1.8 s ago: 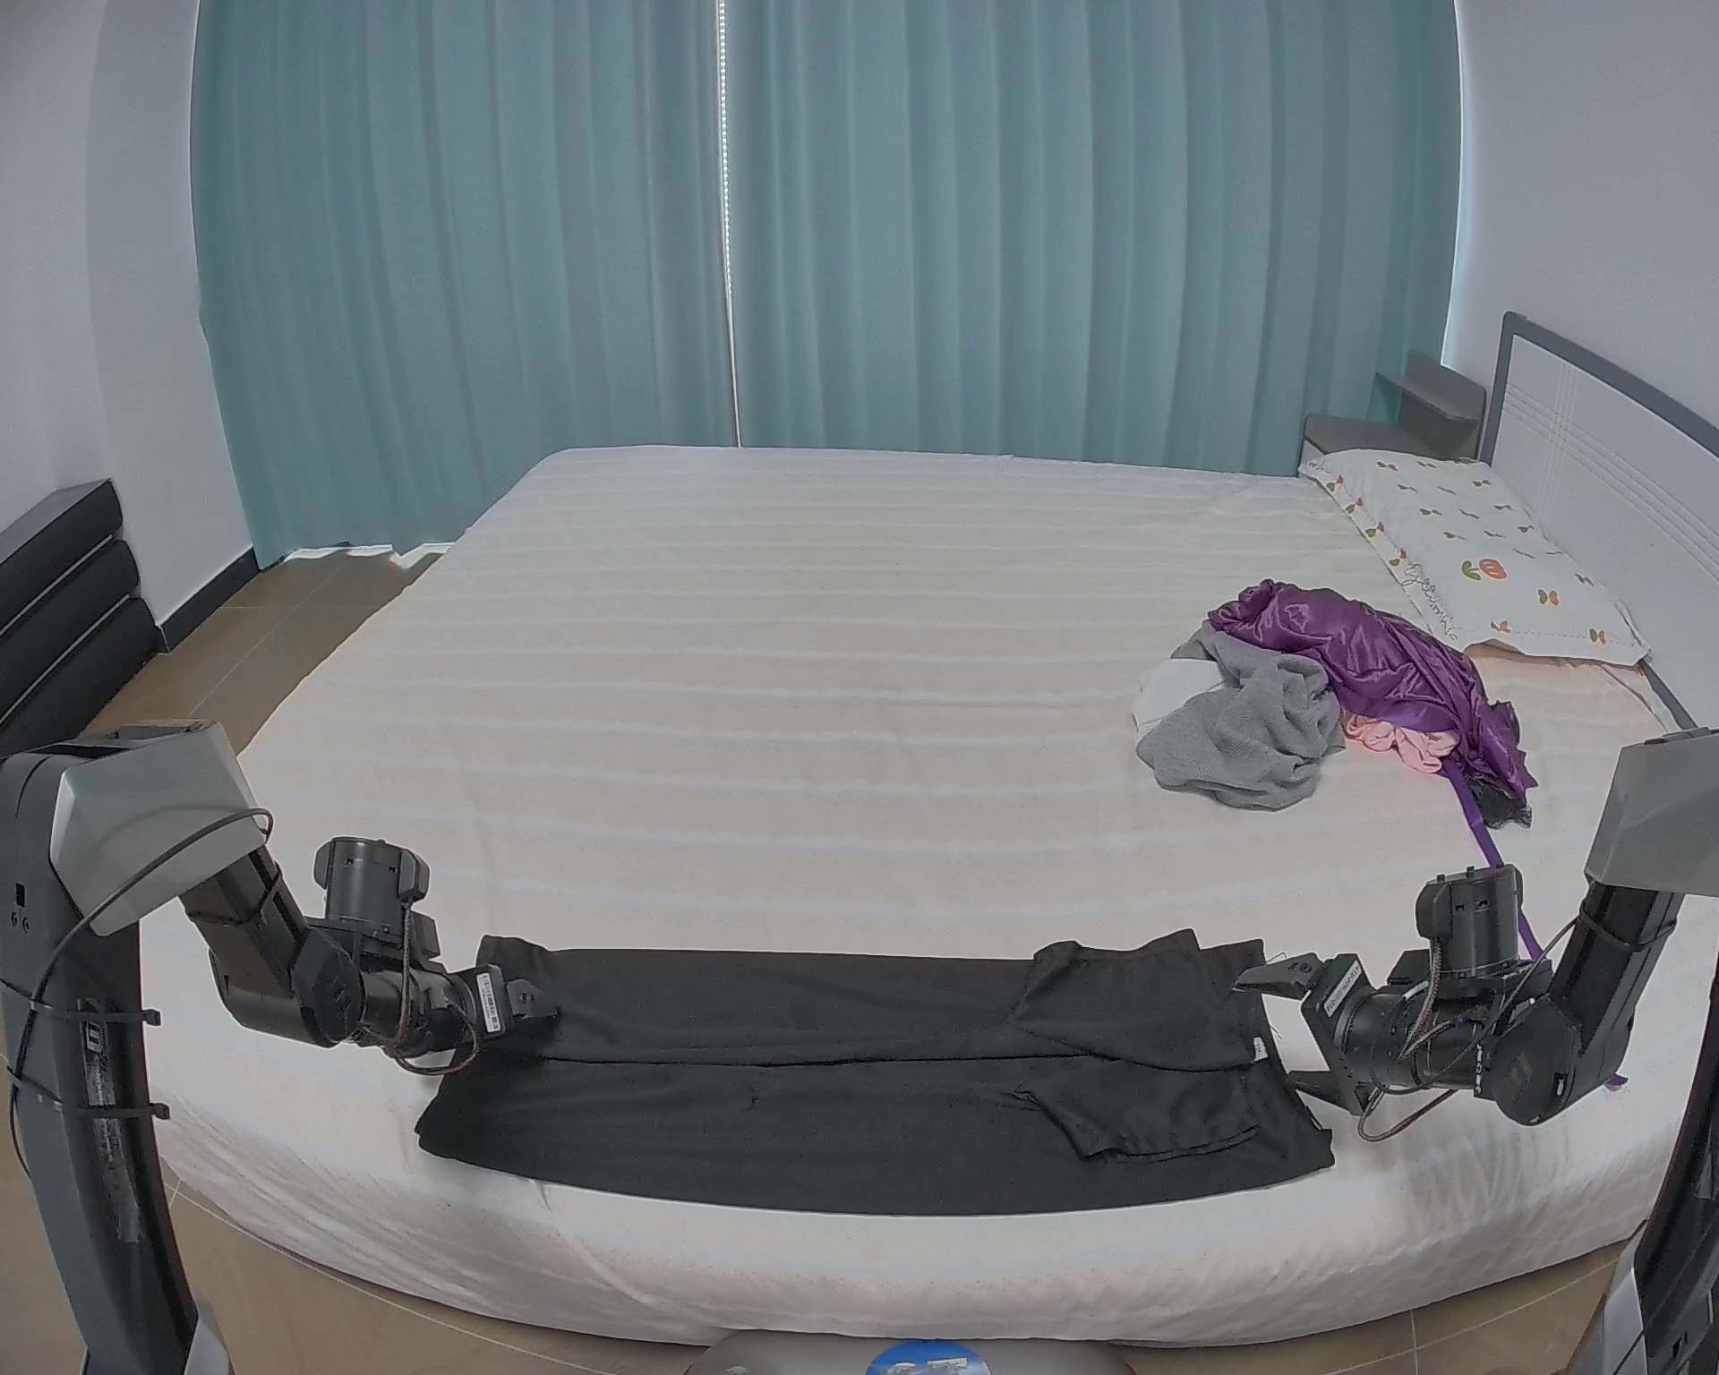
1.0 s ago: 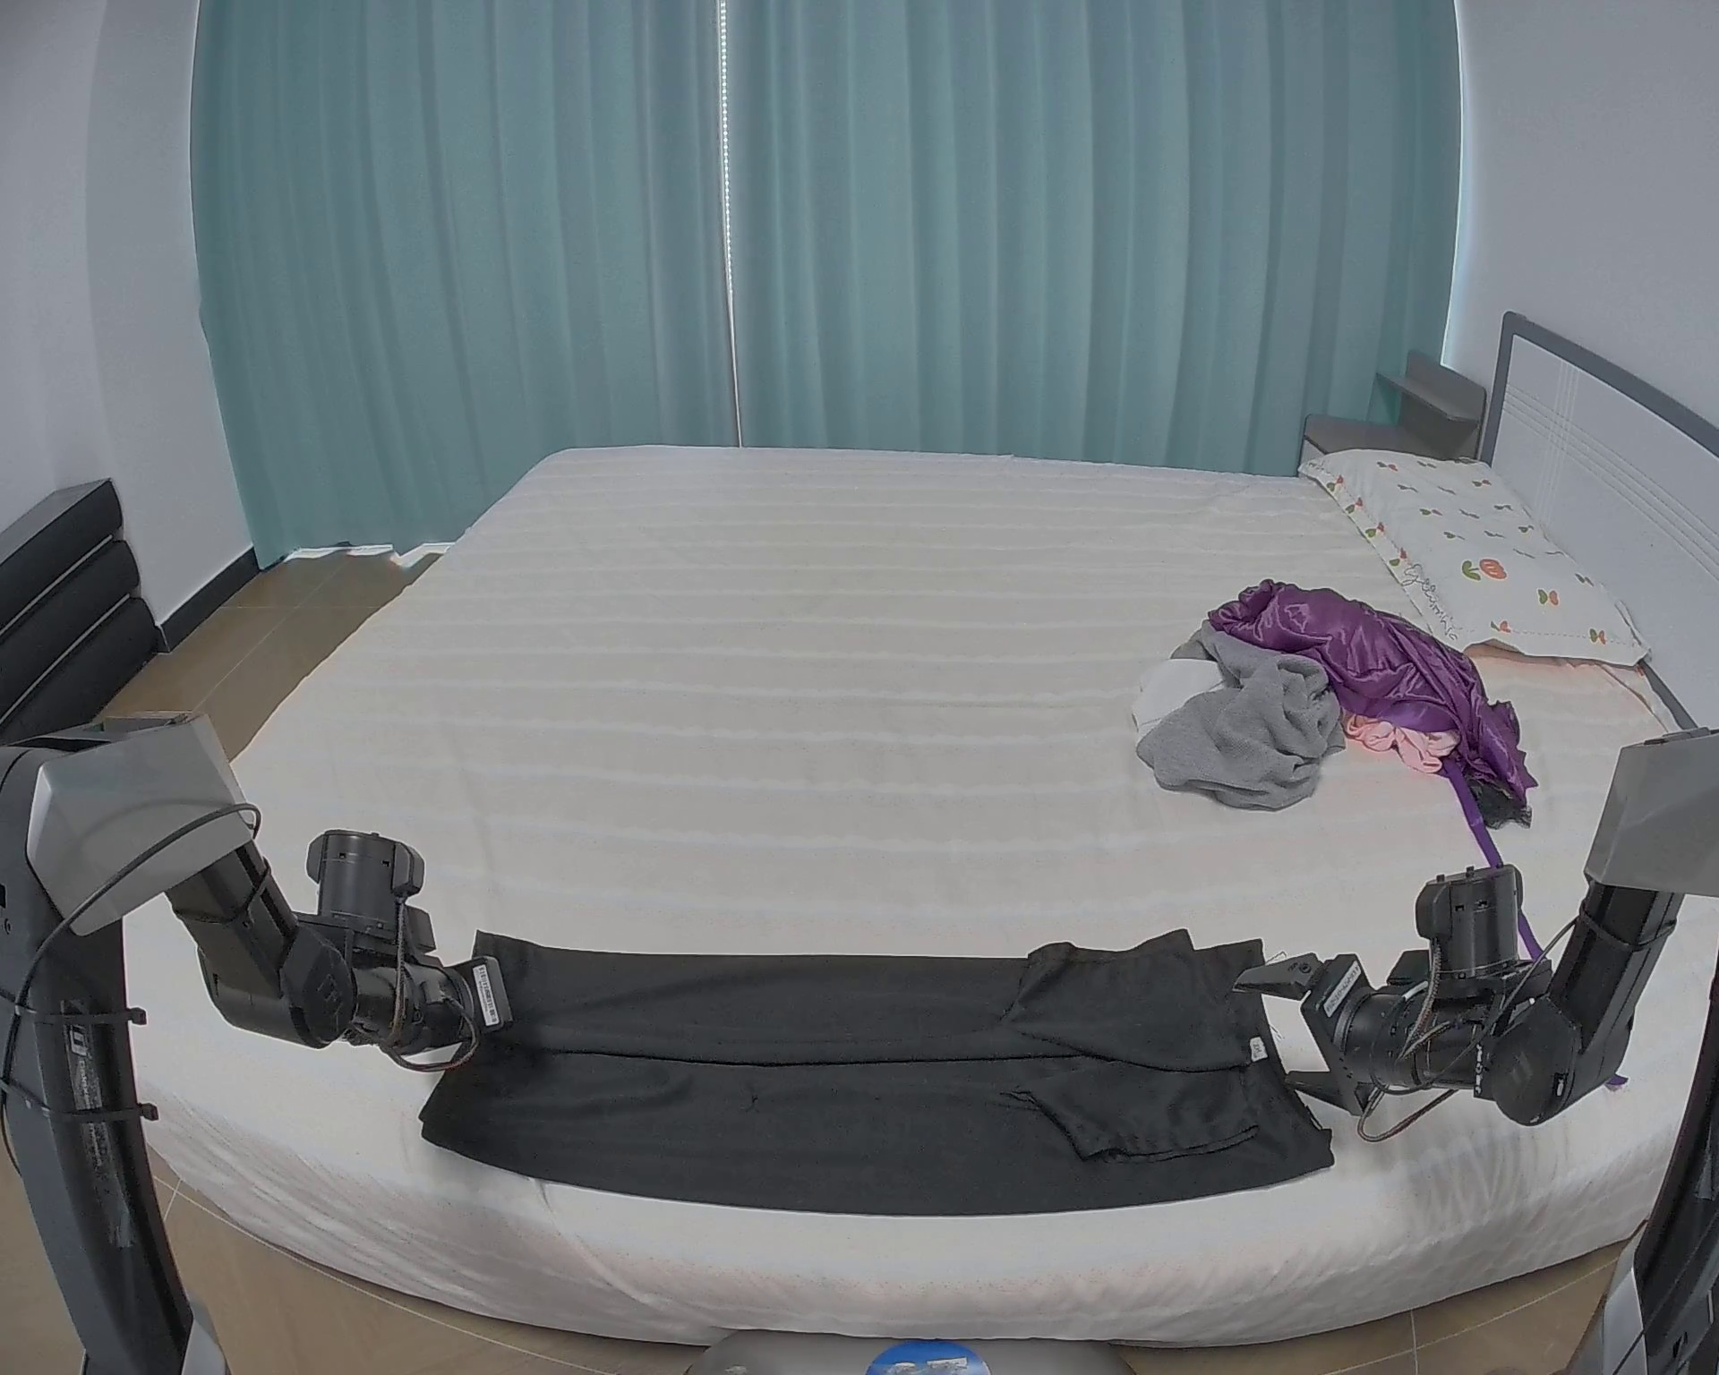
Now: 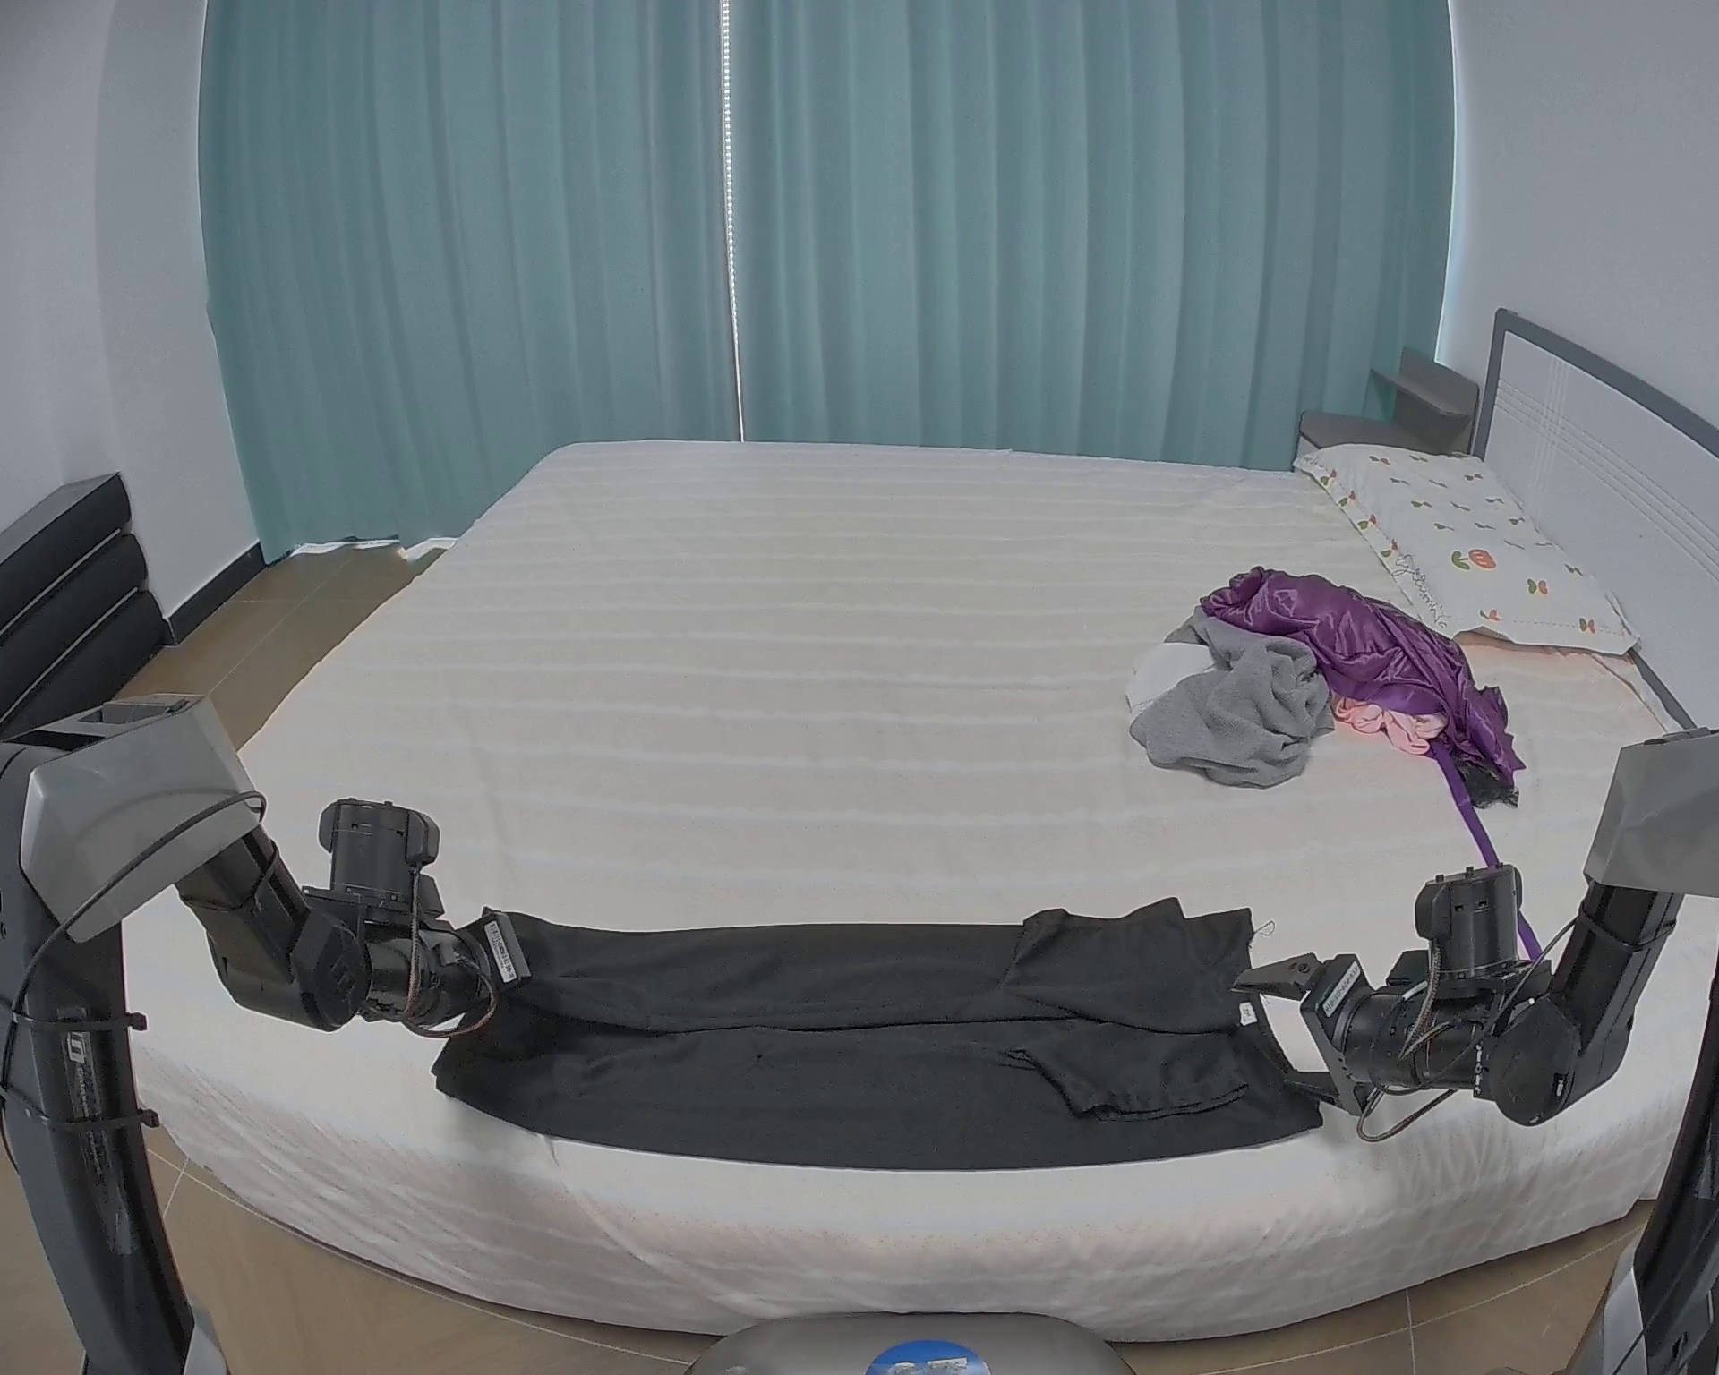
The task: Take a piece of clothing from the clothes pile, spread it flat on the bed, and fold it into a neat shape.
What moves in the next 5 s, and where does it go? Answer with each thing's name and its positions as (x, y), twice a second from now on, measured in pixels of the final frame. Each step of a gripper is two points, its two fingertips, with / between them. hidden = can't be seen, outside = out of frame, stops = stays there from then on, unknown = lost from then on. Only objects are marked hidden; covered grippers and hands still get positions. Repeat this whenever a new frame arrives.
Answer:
black garment: (878, 1039) (853, 1040) (802, 1043) (743, 1049) (683, 1059) (669, 1069) (671, 1072) (683, 1070) (698, 1069) (799, 1067) (921, 1065)
robot's left gripper: (512, 973)/(520, 969) (523, 947)/(531, 942) (556, 930)/(565, 926) (636, 913)/(646, 908) (720, 931)/(731, 927) (740, 971)/(792, 954) (668, 1009)/(790, 959) (573, 1025)/(663, 936) (549, 1019)/(633, 926) (545, 1028)/(626, 933) (547, 1035)/(628, 942)
robot's right gripper: (1242, 986)/(1291, 1076) (1242, 986)/(1291, 1076) (1242, 986)/(1291, 1076) (1242, 986)/(1291, 1076) (1241, 987)/(1291, 1077) (1241, 992)/(1292, 1080) (1240, 993)/(1291, 1081) (1240, 993)/(1291, 1081) (1240, 993)/(1291, 1081) (1240, 991)/(1291, 1079) (1162, 1002)/(1235, 1076)

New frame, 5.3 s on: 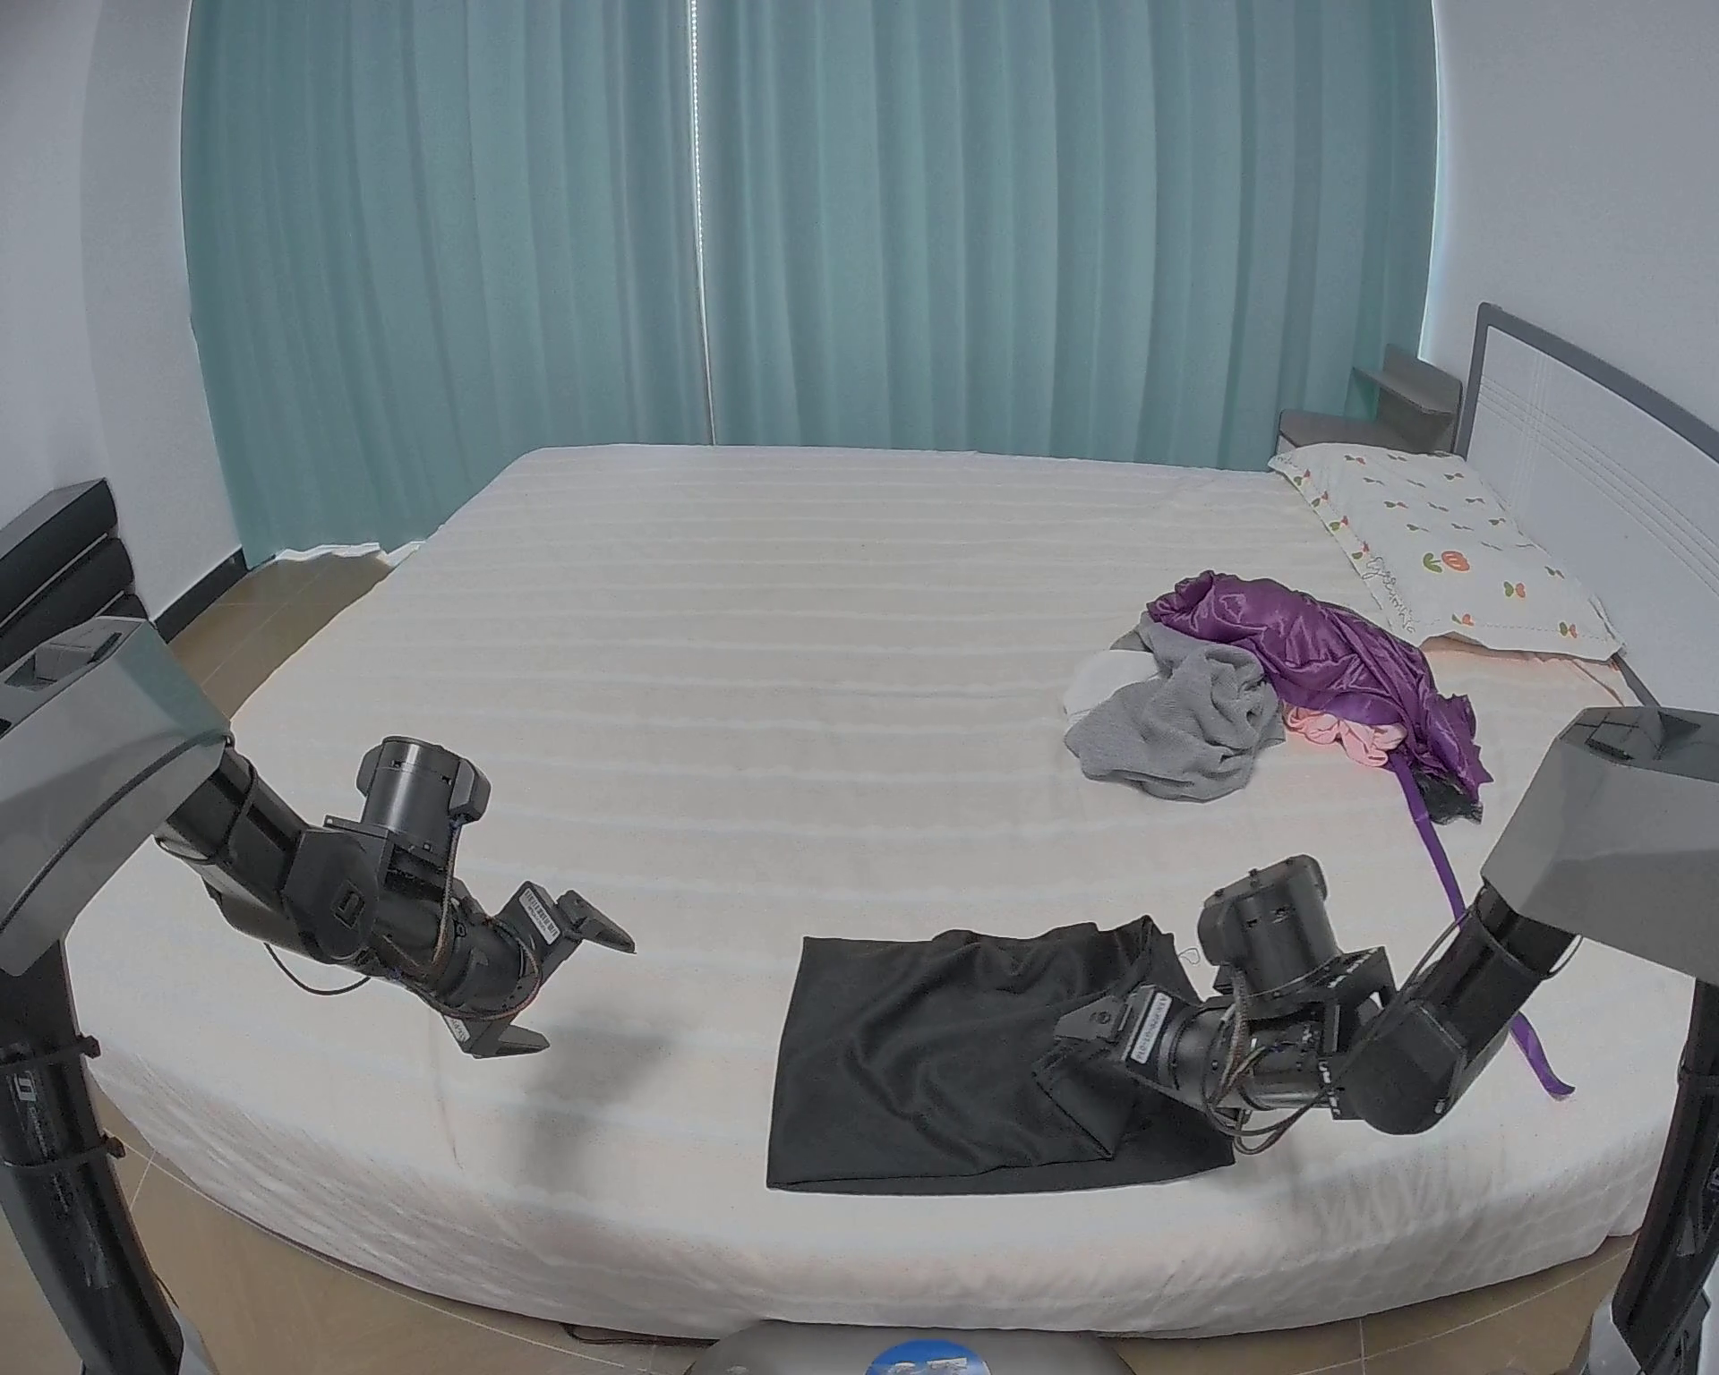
black garment: (994, 1063) (1014, 1077) (1018, 1080) (1018, 1080) (1018, 1080) (1018, 1080) (1018, 1080) (1018, 1080) (1021, 1080) stops
robot's right gripper: (1072, 1028)/(1174, 1081) (1050, 1074)/(1173, 1087) (1129, 1113)/(1256, 1111) (1153, 1057)/(1273, 1071) (1064, 1075)/(1187, 1079) (1144, 1095)/(1268, 1091) (1240, 1114)/(1354, 1120) (1174, 1067)/(1273, 1085) (1222, 1108)/(1229, 1109) (1238, 1116)/(1273, 1122) (1178, 966)/(1262, 1007)

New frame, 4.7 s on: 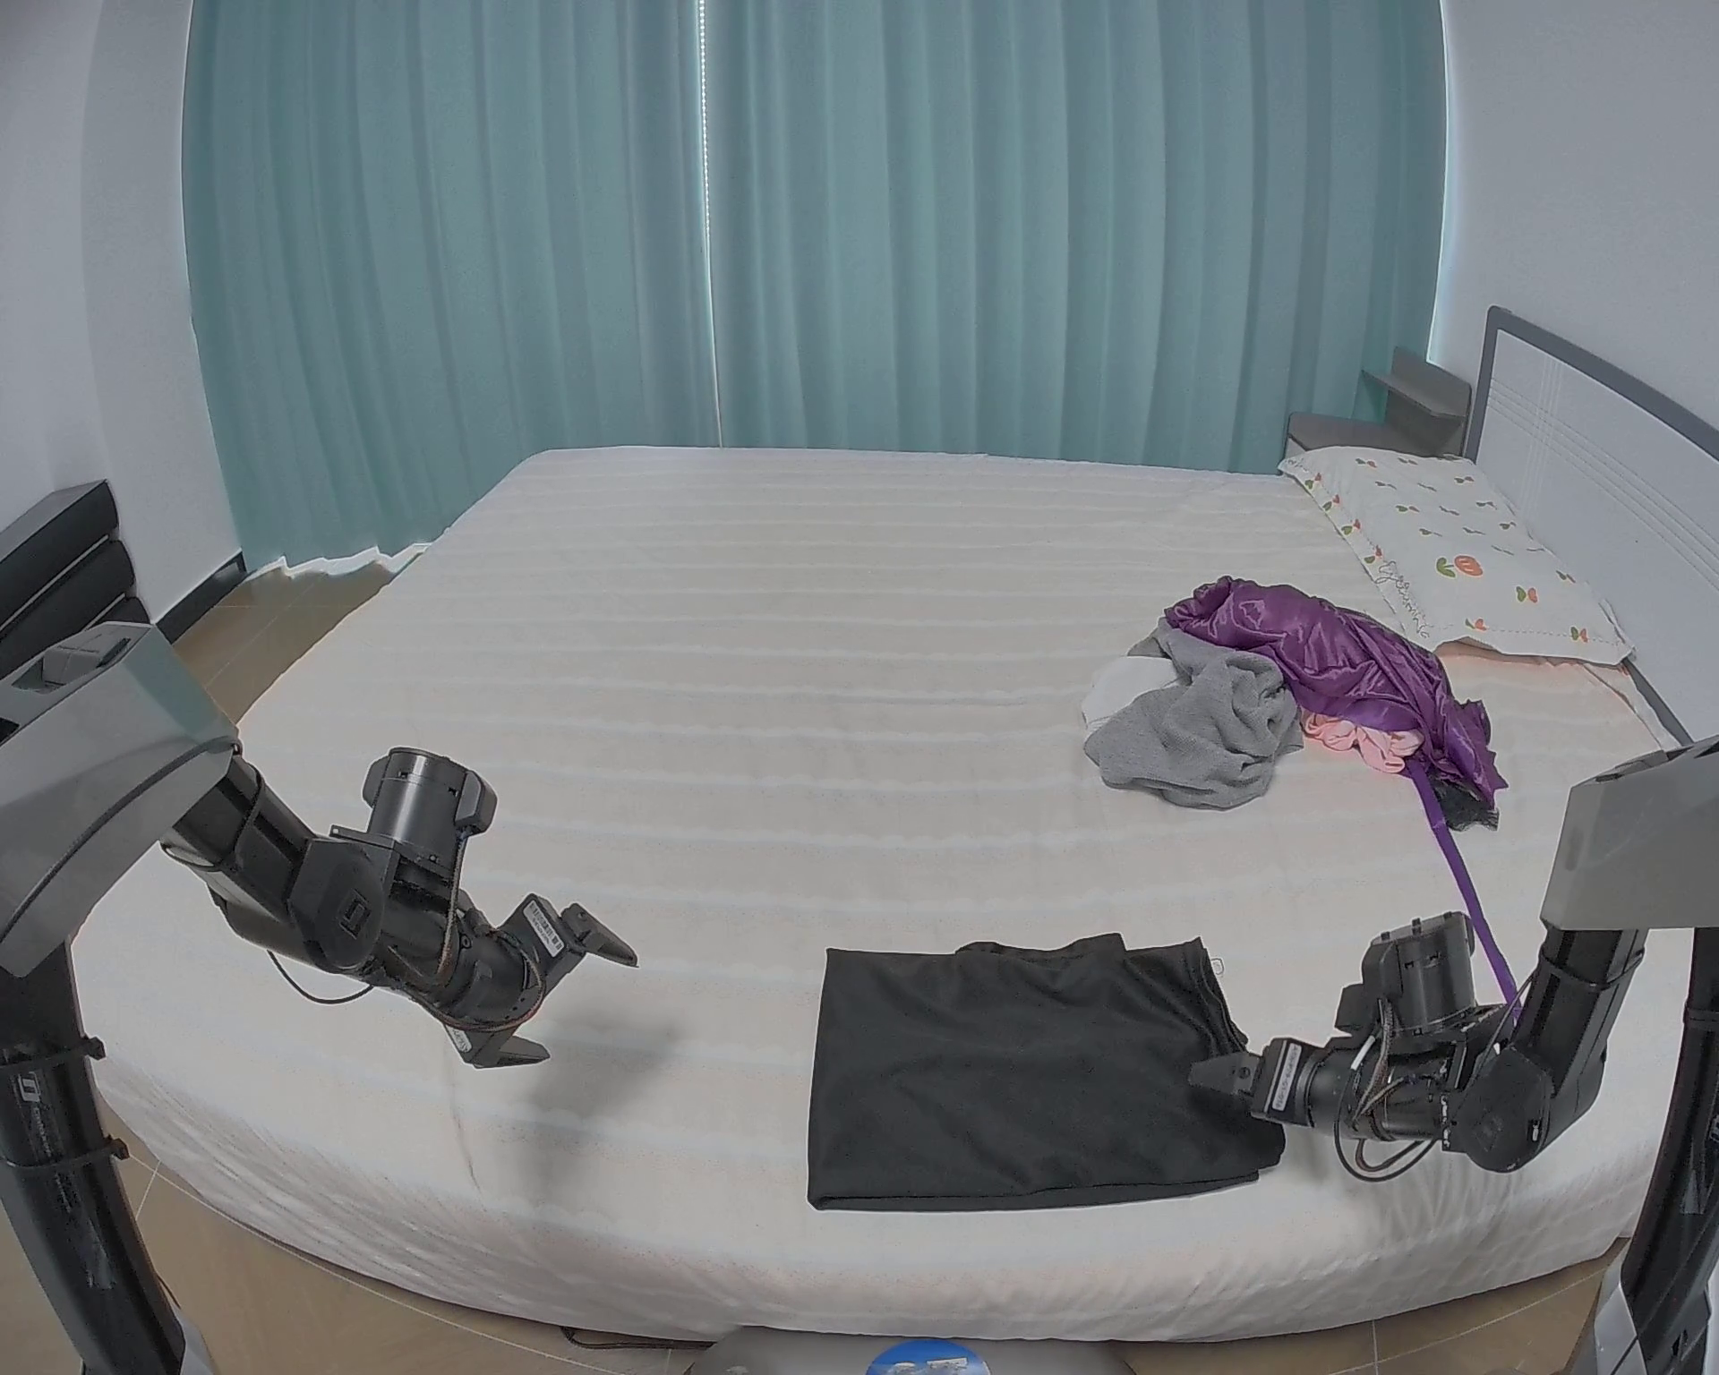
robot's left gripper: (547, 1048)/(630, 958) (548, 1048)/(631, 958) (555, 1045)/(640, 955) (658, 972)/(756, 898) (774, 965)/(877, 905) (817, 968)/(867, 941) (804, 951)/(810, 947) (778, 968)/(832, 934) (721, 976)/(800, 886) (635, 993)/(701, 887) (626, 992)/(693, 886)
robot's right gripper: (1200, 1077)/(1288, 1102) (1163, 925)/(1238, 970) (1213, 937)/(1217, 941) (1229, 928)/(1233, 932) (1226, 923)/(1229, 927) (1224, 927)/(1227, 931) (1222, 927)/(1225, 931) (1201, 901)/(1245, 952) (1219, 963)/(1278, 1035) (1216, 1073)/(1281, 1122) (1262, 1121)/(1266, 1124)

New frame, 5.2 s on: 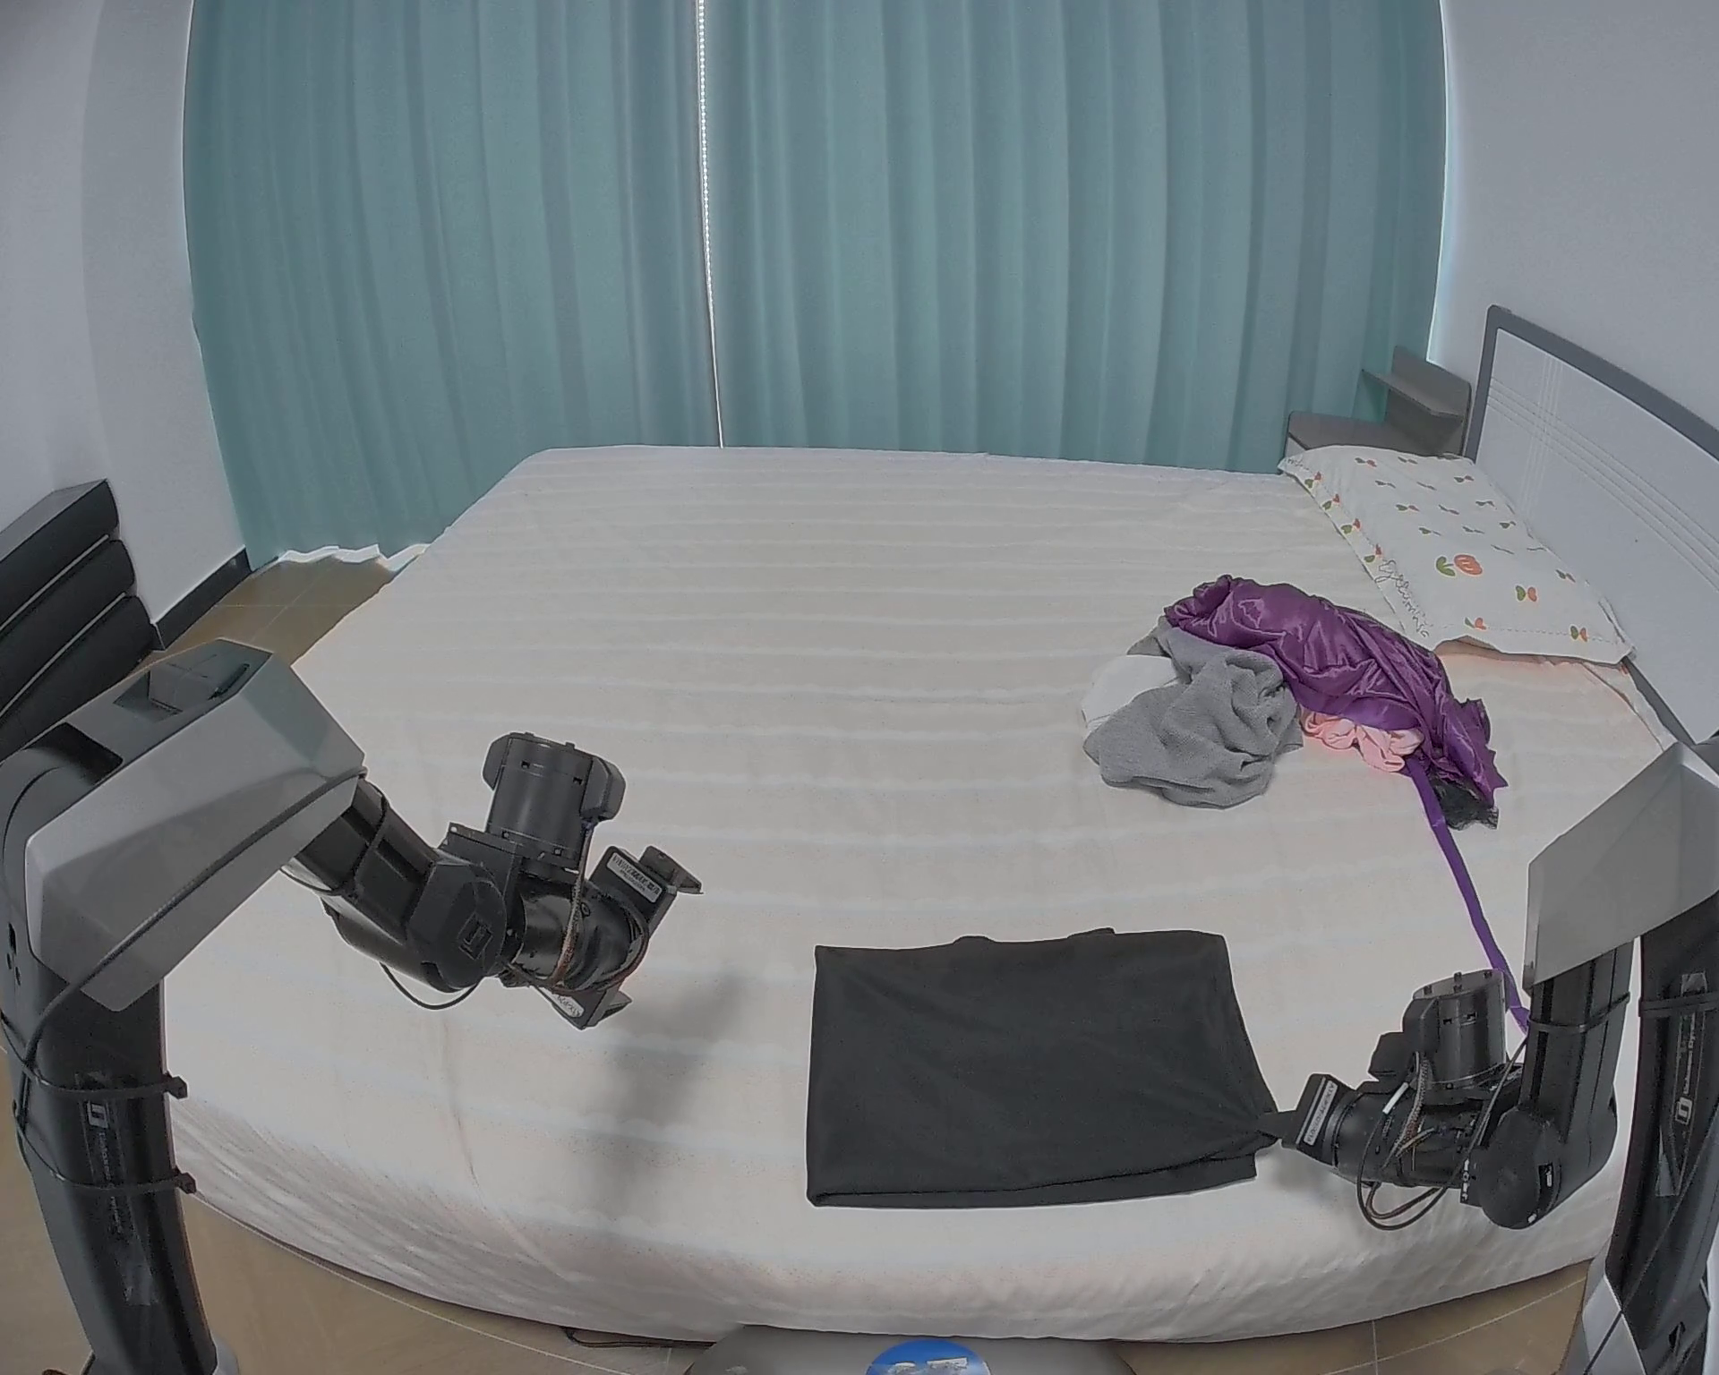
black garment: (1034, 1069) (1034, 1069) (1034, 1069) (1034, 1069) (1034, 1069) (1034, 1069) (1035, 1066) (1042, 1054) (1049, 1042) (1013, 1045) (966, 1051)
robot's left gripper: (625, 991)/(692, 886) (626, 993)/(693, 888) (627, 996)/(695, 891) (628, 997)/(697, 892) (630, 999)/(698, 896) (630, 1000)/(698, 896) (630, 1001)/(700, 898) (629, 1004)/(700, 902) (631, 1002)/(701, 900) (643, 997)/(715, 894) (637, 1007)/(728, 924)
robot's right gripper: (1264, 1123)/(1269, 1126) (1226, 1051)/(1300, 1095) (1200, 917)/(1265, 972) (1212, 929)/(1215, 932) (1219, 923)/(1222, 926) (1220, 921)/(1224, 924) (1202, 887)/(1259, 953) (1244, 913)/(1288, 997) (1255, 925)/(1295, 1011) stops

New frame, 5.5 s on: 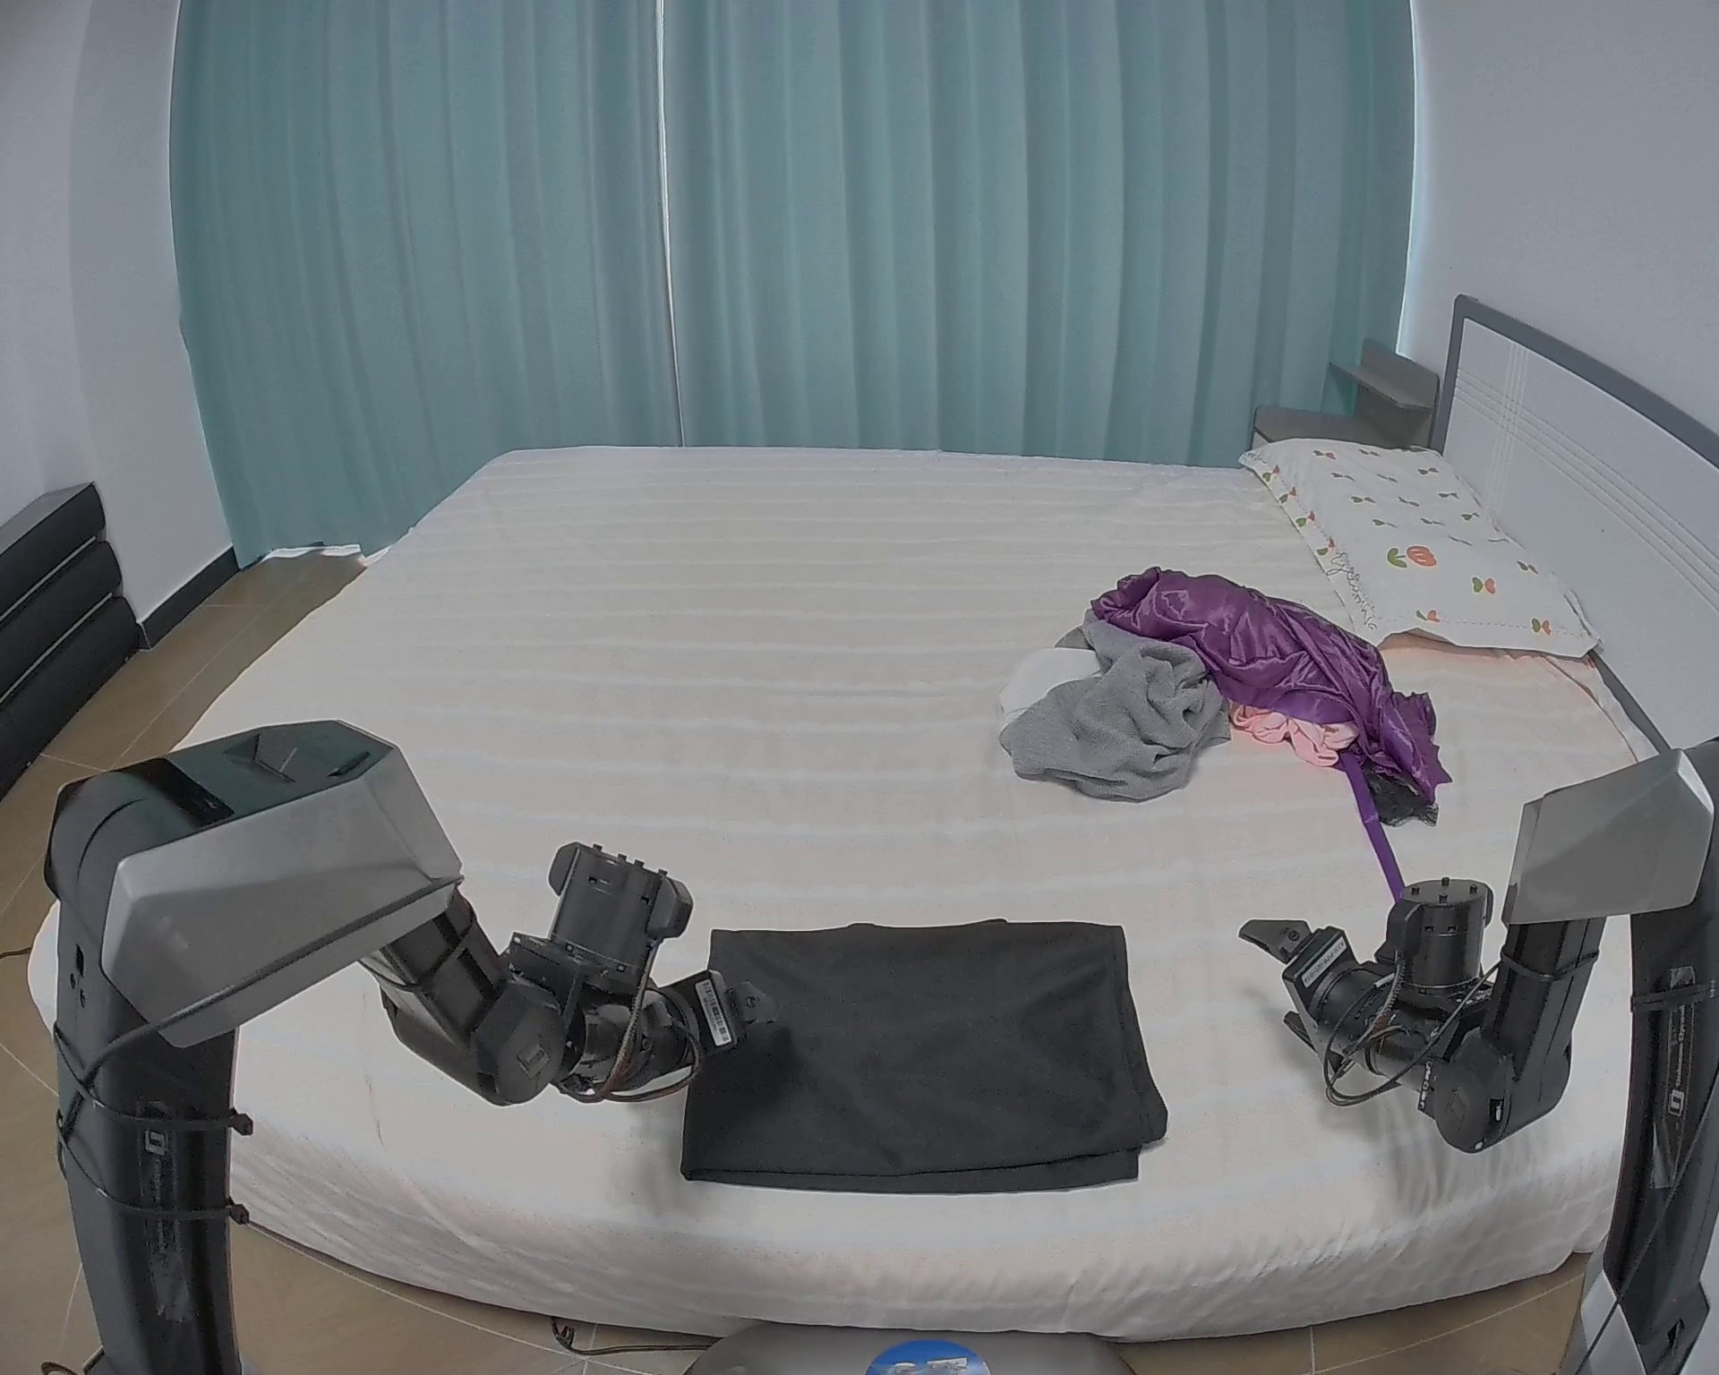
robot's left gripper: (658, 1050)/(769, 1008) (678, 1054)/(790, 1017) (730, 1036)/(737, 1033) (728, 1039)/(735, 1036) (726, 1038)/(734, 1034) (717, 1030)/(724, 1026) (694, 1031)/(701, 1027) (681, 1035)/(687, 1031) (676, 1037)/(683, 1033) (678, 1049)/(685, 1044) (633, 1077)/(731, 1009)

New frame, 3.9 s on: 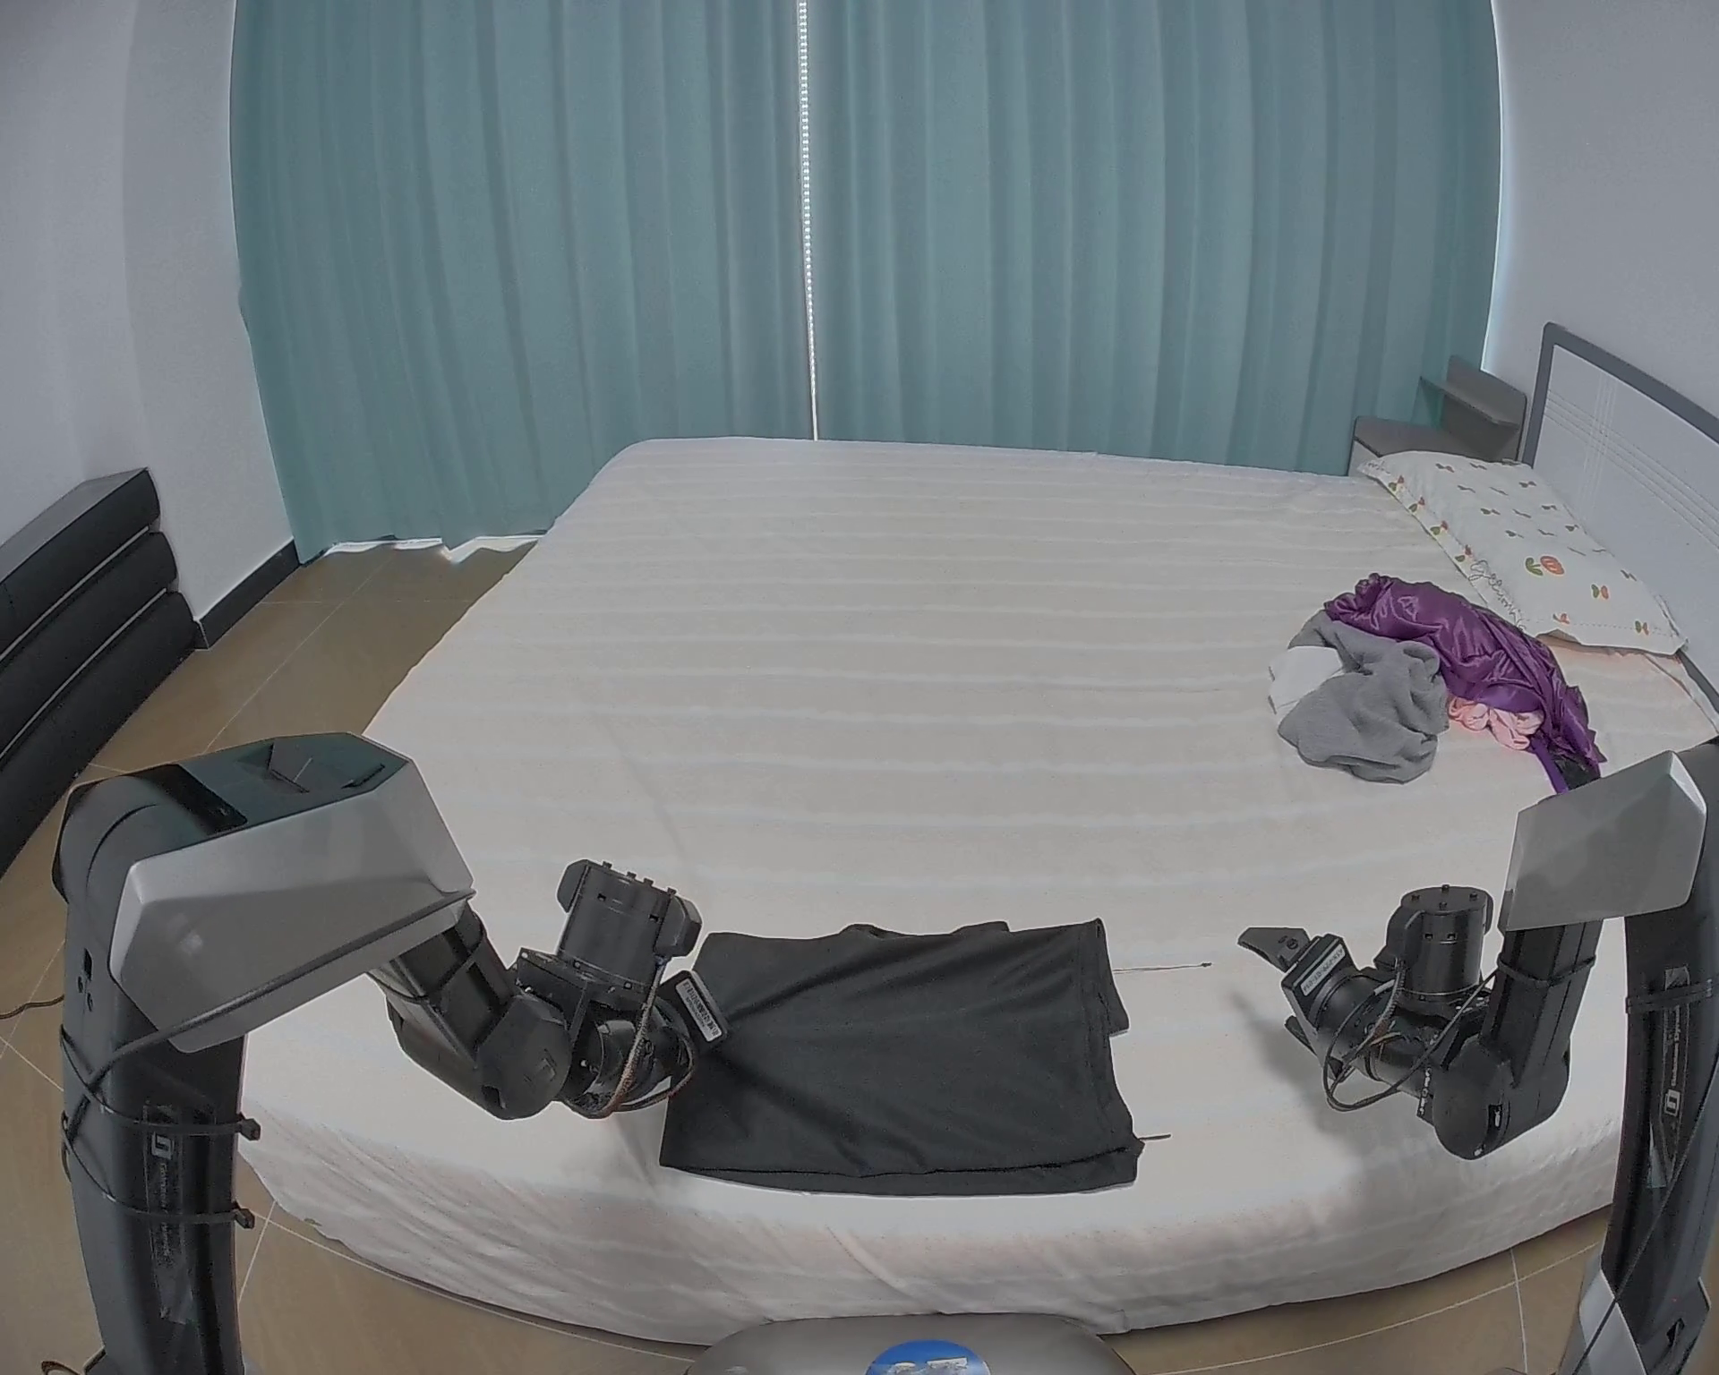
robot's left gripper: (676, 1036)/(683, 1032) (676, 1050)/(683, 1046) (638, 1075)/(725, 1014) (602, 1052)/(695, 975) (502, 932)/(590, 840) (334, 770)/(418, 648) (115, 713)/(197, 596) outside outside outside/(65, 1102) (114, 1144)/(240, 1254)
robot's right gripper: (1246, 940)/(1291, 1021) (1246, 940)/(1291, 1022) (1246, 940)/(1291, 1022) (1247, 940)/(1291, 1022) (1299, 890)/(1341, 977) (1456, 738)/(1495, 831) (1606, 811)/(1646, 869) (1642, 1076)/(1703, 1036) outside (1670, 1101)/outside (1628, 1141)/(1717, 1088)

